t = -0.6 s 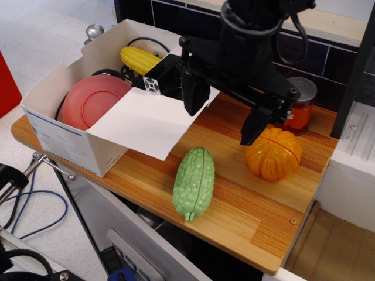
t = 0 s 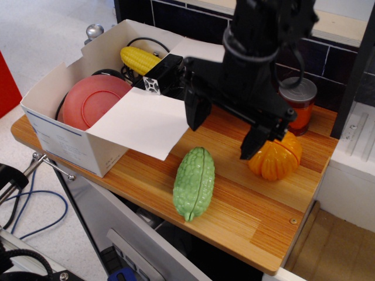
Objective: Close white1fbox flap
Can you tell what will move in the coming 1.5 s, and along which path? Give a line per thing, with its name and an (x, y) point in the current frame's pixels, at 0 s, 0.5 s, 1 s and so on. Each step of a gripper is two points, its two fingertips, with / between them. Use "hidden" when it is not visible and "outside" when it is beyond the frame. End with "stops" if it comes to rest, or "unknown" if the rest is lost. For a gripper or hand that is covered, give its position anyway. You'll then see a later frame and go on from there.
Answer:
white box flap: (164, 97) (164, 97) (164, 95) (155, 82)
black gripper: (193, 130)/(244, 159) (191, 155)/(235, 185) (182, 159)/(221, 195) (159, 127)/(193, 170)

